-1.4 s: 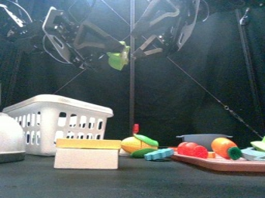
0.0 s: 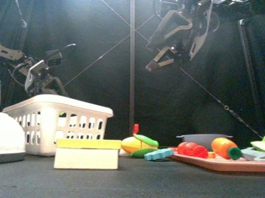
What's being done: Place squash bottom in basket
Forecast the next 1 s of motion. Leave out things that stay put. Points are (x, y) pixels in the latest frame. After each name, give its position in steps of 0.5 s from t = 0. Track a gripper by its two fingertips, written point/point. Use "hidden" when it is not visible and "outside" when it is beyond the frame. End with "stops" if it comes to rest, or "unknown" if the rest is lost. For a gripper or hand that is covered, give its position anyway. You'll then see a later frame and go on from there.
green toy squash bottom: (64, 108) (60, 114) (44, 129)
left gripper: (69, 103)/(60, 107) (65, 108)/(56, 112) (65, 111)/(49, 116)

